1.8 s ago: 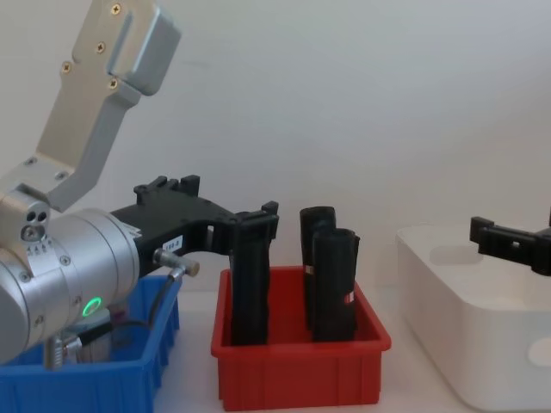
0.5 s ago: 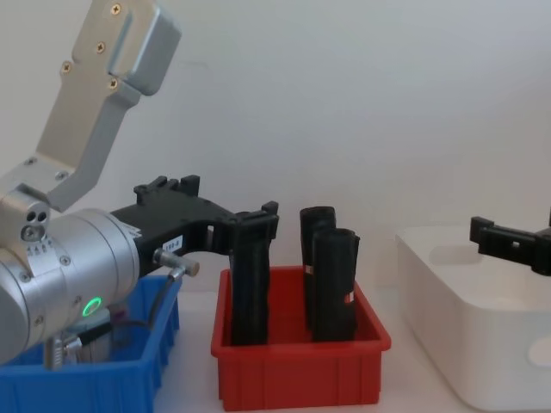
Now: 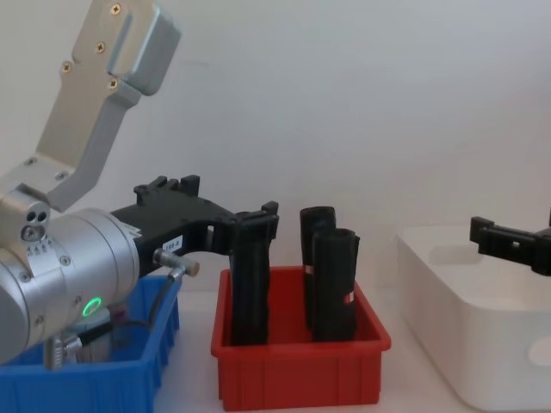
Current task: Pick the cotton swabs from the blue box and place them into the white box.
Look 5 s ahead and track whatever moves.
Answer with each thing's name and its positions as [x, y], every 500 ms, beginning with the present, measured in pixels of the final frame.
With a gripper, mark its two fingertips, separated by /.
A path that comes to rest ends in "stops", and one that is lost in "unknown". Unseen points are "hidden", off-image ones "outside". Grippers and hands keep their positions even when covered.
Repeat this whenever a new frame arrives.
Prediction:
clear jar of swab sticks with blue lid: [87, 342] [87, 342] [87, 342] [87, 342] [87, 342] [86, 342] [84, 341] [86, 341] [85, 339] [99, 306] [122, 266]
left gripper: [191, 185]/[271, 215] [177, 196]/[257, 225] [145, 213]/[221, 238] [102, 231]/[174, 252] [71, 257]/[141, 278] [53, 288]/[120, 308] [49, 304]/[111, 321] [65, 312]/[114, 325] [69, 314]/[111, 323] [81, 276]/[126, 285] [102, 230]/[152, 240]

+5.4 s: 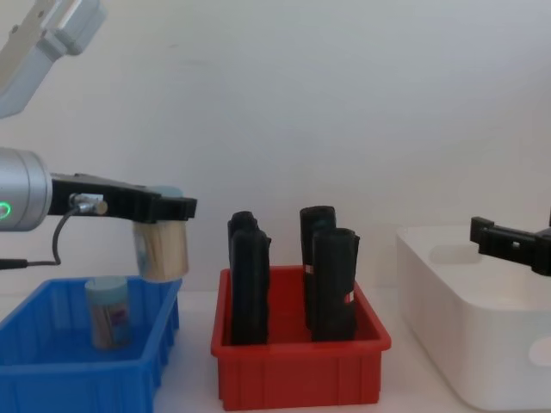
clear jar of swab sticks with blue lid: [160, 234] [233, 222] [285, 224] [300, 224] [307, 225] [309, 225] [309, 225] [307, 225] [305, 225] [303, 223] [310, 224]
left gripper: [138, 197]/[190, 208] [214, 183]/[264, 194] [272, 179]/[320, 192] [288, 178]/[336, 191] [297, 177]/[344, 191] [298, 177]/[347, 191] [299, 177]/[347, 191] [299, 177]/[347, 191] [299, 177]/[346, 191] [295, 177]/[351, 192] [292, 176]/[354, 193]
right gripper: [476, 230]/[549, 216] [476, 230]/[549, 216] [476, 230]/[549, 216] [450, 232]/[524, 214] [402, 239]/[472, 213] [336, 261]/[399, 226] [305, 267]/[366, 232] [290, 263]/[340, 233] [276, 257]/[313, 234] [271, 253]/[305, 233] [275, 253]/[312, 233]

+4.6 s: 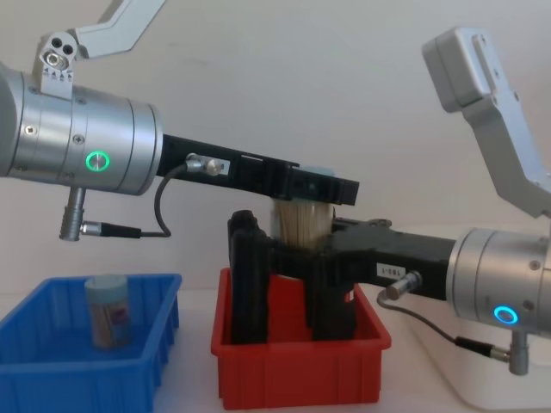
clear jar of swab sticks with blue lid: [302, 223] [312, 224] [370, 217] [439, 208] [514, 202] [549, 228] [547, 283] [545, 338] [544, 349] stops
left gripper: [294, 176]/[352, 193] [291, 176]/[355, 194] [291, 176]/[355, 194] [291, 176]/[355, 194] [291, 176]/[355, 194] [291, 176]/[355, 194] [291, 176]/[355, 194] [291, 176]/[355, 194] [291, 176]/[355, 194] [287, 177]/[352, 196] [268, 182]/[339, 207]
right gripper: [270, 253]/[304, 232] [276, 253]/[314, 233] [333, 243]/[374, 225] [400, 230]/[445, 216] [478, 221]/[519, 211] [518, 231]/[549, 221] [514, 247]/[549, 236] [509, 263]/[549, 251] [517, 240]/[549, 230] [524, 216]/[549, 207] [513, 221]/[549, 210]

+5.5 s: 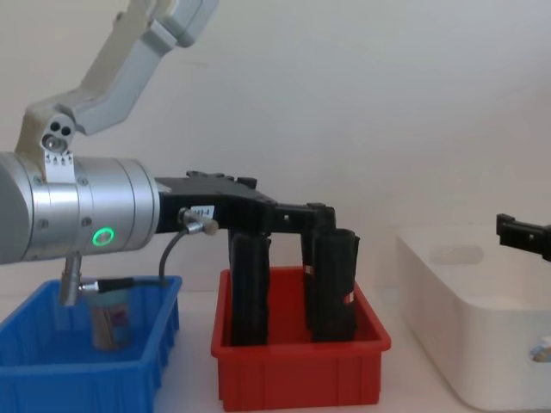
left gripper: [248, 187]/[326, 219] [220, 186]/[300, 217] [193, 185]/[273, 215] stops
right gripper: [502, 225]/[549, 213] [489, 228]/[549, 215] [476, 230]/[549, 216] [473, 231]/[549, 217] [455, 236]/[531, 221] [426, 243]/[493, 227] [386, 256]/[444, 237] [345, 270]/[398, 250] [321, 278]/[370, 257] [314, 276]/[351, 259] [311, 272]/[338, 257]

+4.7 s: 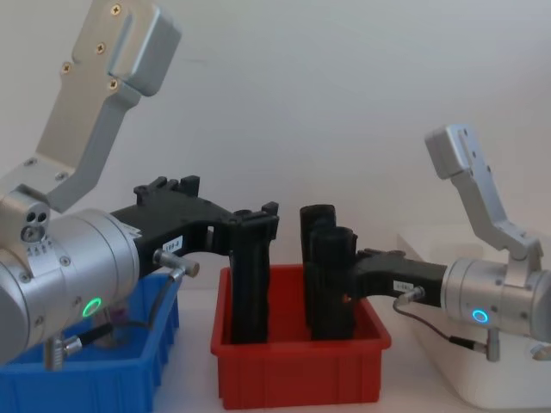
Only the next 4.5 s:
black roll of garbage bags: [332, 294] [329, 291] [333, 271] [355, 245] [396, 205] [456, 165] [518, 179] [537, 246] [504, 299] [498, 311]
right gripper: [312, 275]/[343, 259] [311, 269]/[335, 256] [315, 248]/[341, 235] [340, 221]/[368, 208] [386, 180]/[415, 168] [449, 136]/[481, 126] [506, 148]/[540, 139] [517, 179]/[549, 170] [493, 189]/[549, 180] [483, 187]/[549, 179]

